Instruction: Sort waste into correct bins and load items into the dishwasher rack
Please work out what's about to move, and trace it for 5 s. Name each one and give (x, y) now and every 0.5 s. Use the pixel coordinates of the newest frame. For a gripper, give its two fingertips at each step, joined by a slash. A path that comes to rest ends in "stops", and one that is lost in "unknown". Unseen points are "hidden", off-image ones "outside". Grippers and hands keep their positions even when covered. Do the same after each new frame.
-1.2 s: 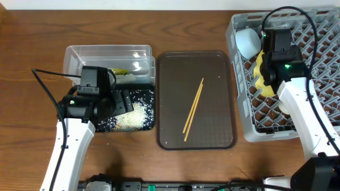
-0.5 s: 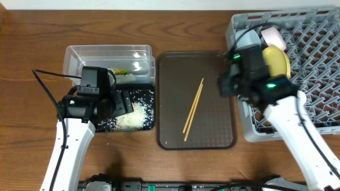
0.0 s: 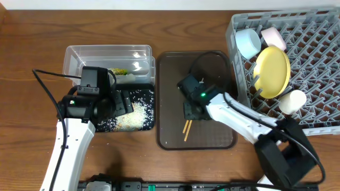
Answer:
wooden chopstick: (194, 112) (199, 114) (203, 116) (216, 110) (251, 81) (252, 94) (253, 102) stops
wooden chopstick: (193, 106) (193, 106) (193, 106) (193, 106) (193, 106) (193, 106) (193, 106) (200, 103) (231, 91) (259, 85) (252, 97)
right gripper: (188, 112)/(200, 114) (194, 114)/(204, 115) (200, 116)/(207, 116) (213, 110)/(218, 110) (245, 84)/(251, 83) (226, 82)/(238, 80) (205, 90)/(218, 89) (196, 100)/(205, 102) (228, 90)/(233, 90) (257, 80)/(263, 79) (253, 79)/(263, 78)

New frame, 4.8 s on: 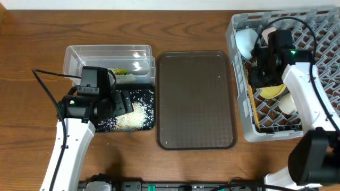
wooden chopstick: (251, 94) (253, 101) stops
left gripper: (131, 110)/(128, 93) (131, 117)/(129, 99) (124, 120)/(93, 112) (121, 121)/(71, 120) (121, 121)/(71, 120) (121, 121)/(71, 120) (121, 121)/(71, 120) (121, 120)/(74, 120) (123, 115)/(82, 120) (124, 107)/(88, 112) (124, 107)/(88, 112)
right gripper: (249, 81)/(257, 79) (259, 77)/(273, 77) (255, 110)/(290, 110) (252, 127)/(299, 127) (250, 119)/(294, 121) (248, 111)/(290, 115) stops

